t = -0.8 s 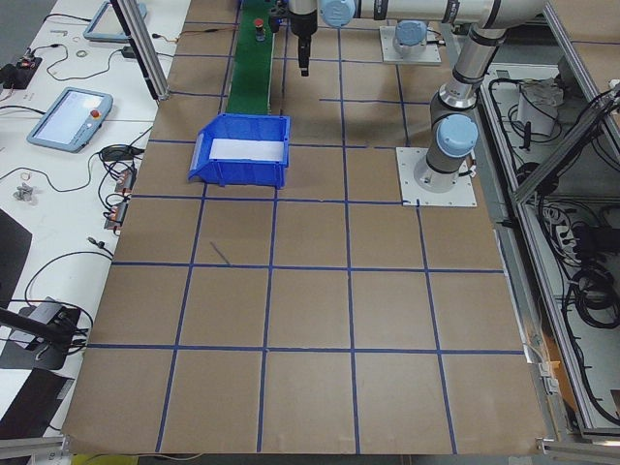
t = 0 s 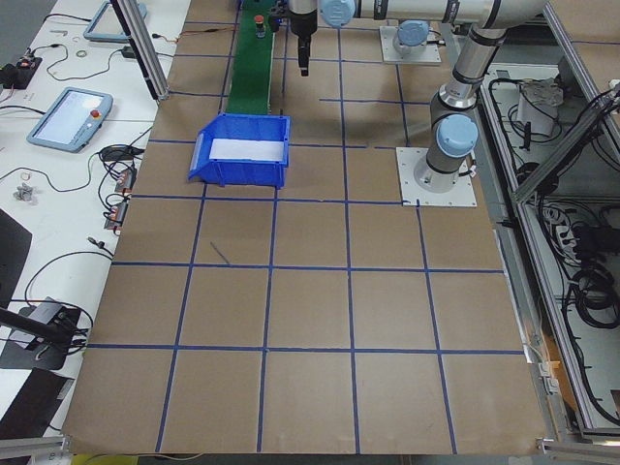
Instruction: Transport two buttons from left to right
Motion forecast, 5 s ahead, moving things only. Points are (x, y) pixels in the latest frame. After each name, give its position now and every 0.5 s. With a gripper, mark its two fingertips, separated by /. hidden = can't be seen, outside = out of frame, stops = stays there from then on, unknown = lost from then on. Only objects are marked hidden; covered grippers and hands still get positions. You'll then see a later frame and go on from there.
red push button: (260, 26) (260, 24) (261, 23) (261, 21) (261, 19) (259, 17) (257, 8) (256, 1) hidden hidden hidden
robot's right gripper: (258, 0)/outside (258, 5)/outside (259, 10)/outside (260, 18)/(260, 7) (261, 22)/(260, 11) (261, 19)/(261, 15) outside outside outside outside outside

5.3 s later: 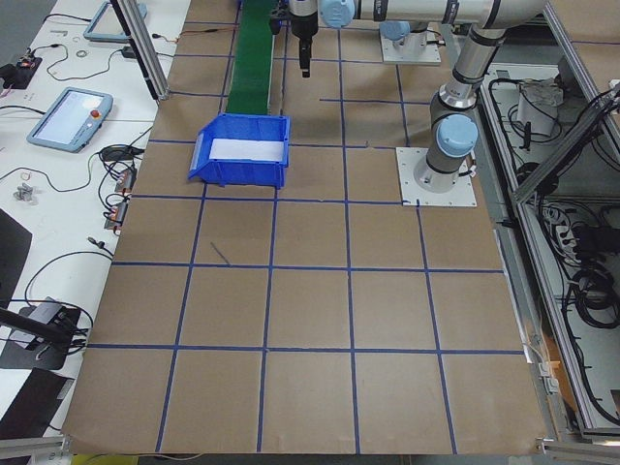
robot's left gripper: (307, 77)/(308, 60) (306, 77)/(308, 59) (306, 77)/(308, 59) (307, 77)/(308, 59) (307, 76)/(309, 59) (306, 74)/(308, 57) (306, 74)/(308, 56) (305, 73)/(307, 55) (299, 71)/(300, 52) (293, 68)/(295, 49) (292, 70)/(294, 52)

